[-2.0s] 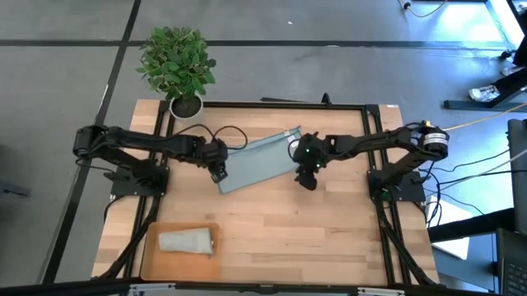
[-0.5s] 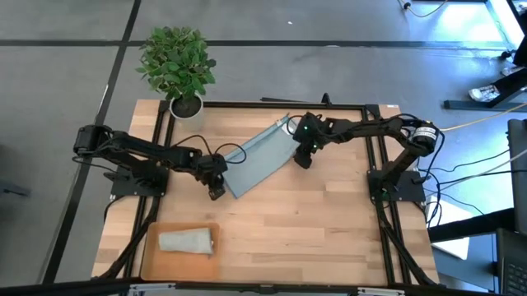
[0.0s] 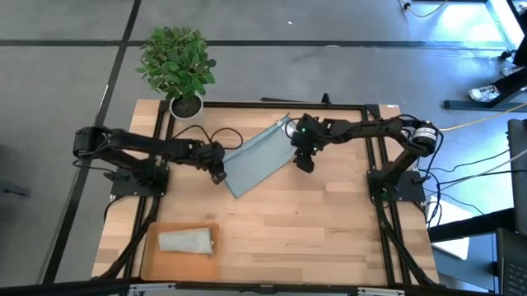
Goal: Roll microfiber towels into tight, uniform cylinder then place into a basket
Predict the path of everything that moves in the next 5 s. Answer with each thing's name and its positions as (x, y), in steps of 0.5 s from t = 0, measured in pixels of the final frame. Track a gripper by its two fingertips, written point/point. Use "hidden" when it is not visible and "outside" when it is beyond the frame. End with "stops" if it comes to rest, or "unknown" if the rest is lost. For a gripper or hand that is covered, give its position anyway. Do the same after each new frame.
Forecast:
light blue microfiber towel: (260, 156) (261, 156) (266, 156) (266, 156) (268, 153) (270, 152) (270, 151) (270, 151) (270, 152) (269, 151) (270, 144)
robot's left gripper: (220, 164)/(223, 168) (223, 171)/(226, 175) (232, 184)/(234, 188) (231, 169)/(233, 173) (231, 177)/(234, 181) (239, 189)/(241, 193) (243, 174)/(244, 179) stops
robot's right gripper: (293, 162)/(295, 155) (296, 158)/(298, 150) (295, 147)/(298, 140) (283, 170)/(282, 162) (281, 171)/(281, 163) (283, 161)/(284, 153) (283, 181)/(280, 171) (282, 197)/(278, 188) (282, 197)/(279, 191) (278, 191)/(278, 190) (275, 162)/(275, 162)

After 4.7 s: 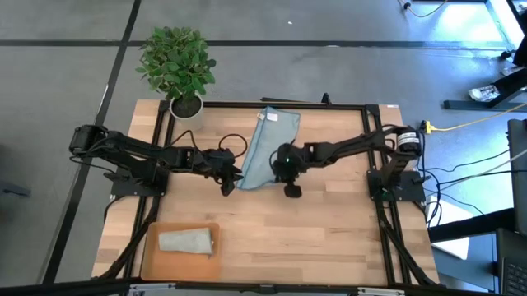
light blue microfiber towel: (268, 150) (271, 140) (274, 130) (275, 128) (276, 127) (276, 127) (273, 148) (269, 174) (268, 181) stops
robot's left gripper: (243, 173)/(244, 178) (243, 173)/(244, 178) (243, 173)/(244, 177) (243, 172)/(244, 177) (242, 168)/(244, 172) (240, 153)/(243, 157) (240, 153)/(243, 157) (242, 160)/(244, 165) (243, 177)/(243, 182) (244, 190)/(244, 196) (256, 190)/(256, 197)
robot's right gripper: (275, 182)/(275, 182) (278, 145)/(278, 145) (289, 114)/(289, 114) (292, 112)/(293, 111) (286, 117)/(289, 112) (280, 141)/(282, 136) (284, 167)/(285, 161) (286, 199)/(283, 193) (287, 196)/(284, 189) (293, 204)/(290, 196) (299, 201)/(295, 194)

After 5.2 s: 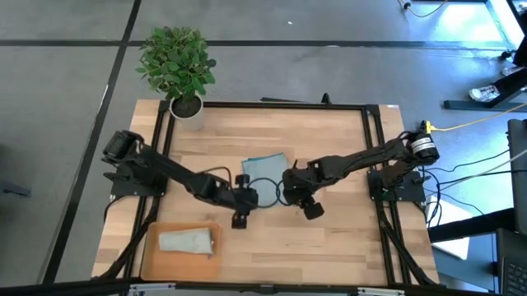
light blue microfiber towel: (267, 179) (267, 179) (267, 179) (267, 179) (267, 180) (266, 182) (266, 182) (266, 182) (266, 186) stops
robot's left gripper: (257, 201)/(257, 207) (256, 204)/(257, 209) (256, 205)/(256, 211) (255, 203)/(255, 210) (255, 201)/(255, 208) (253, 207)/(253, 208) (253, 207)/(253, 207) (253, 207)/(253, 207) (251, 211)/(251, 211) (246, 212)/(246, 212) (246, 213)/(246, 213)

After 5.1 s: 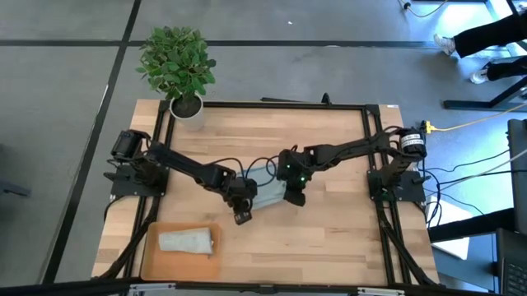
light blue microfiber towel: (263, 187) (267, 200) (268, 202) (269, 202) (270, 199) (271, 197) (273, 195) (274, 194) (273, 191) stops
robot's left gripper: (246, 212)/(246, 212) (244, 223)/(244, 223) (245, 218)/(245, 218) (243, 222)/(243, 222) (244, 213)/(244, 213) (247, 203)/(247, 203) (250, 195)/(250, 195) stops
robot's right gripper: (285, 198)/(285, 198) (289, 210)/(289, 210) (287, 205)/(287, 204) (289, 211)/(289, 211) (285, 206)/(285, 206) (286, 204)/(286, 204) (286, 204)/(286, 203) (285, 204)/(285, 203) (282, 201)/(284, 198) (274, 201)/(275, 198) (278, 201)/(279, 197)

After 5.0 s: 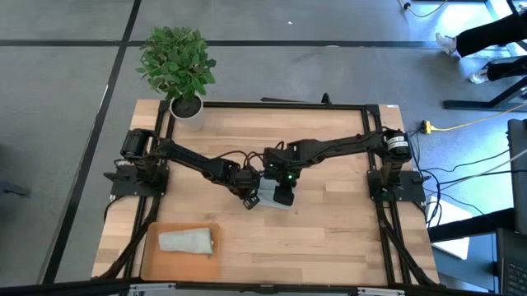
robot's left gripper: (248, 193)/(248, 193) (248, 193)/(248, 193) (248, 194)/(249, 194) (247, 187)/(249, 190) (247, 193)/(247, 198) (249, 201)/(248, 206) stops
robot's right gripper: (278, 201)/(279, 197) (277, 203)/(277, 199) (279, 202)/(280, 198) (278, 201)/(279, 198) (279, 201)/(279, 198) (279, 202)/(280, 198) (279, 202)/(280, 198) (278, 202)/(279, 198) (278, 201)/(279, 197) (286, 203)/(285, 199) (290, 210)/(287, 204)

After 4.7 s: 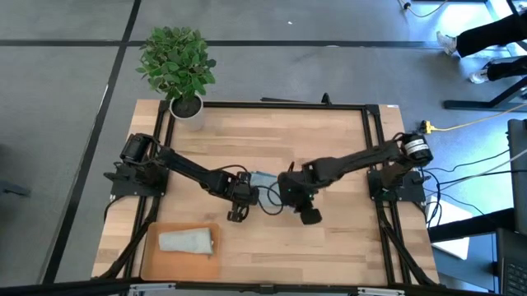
light blue microfiber towel: (272, 191) (270, 190) (268, 191) (266, 196) (264, 201) (264, 205) (264, 208) (265, 210) (266, 215) stops
robot's left gripper: (246, 203)/(246, 203) (246, 203)/(246, 203) (246, 203)/(246, 203) (245, 207)/(245, 207) (240, 215)/(240, 215) (238, 212)/(238, 212) (237, 219)/(237, 219) (238, 222)/(238, 222) (238, 226)/(238, 226) stops
robot's right gripper: (295, 212)/(293, 207) (290, 213)/(286, 204) (287, 206)/(285, 198) (288, 205)/(288, 205) (286, 217)/(286, 217) (285, 210)/(285, 210) (285, 211)/(285, 211) (284, 212)/(284, 212) (286, 219)/(286, 219) stops

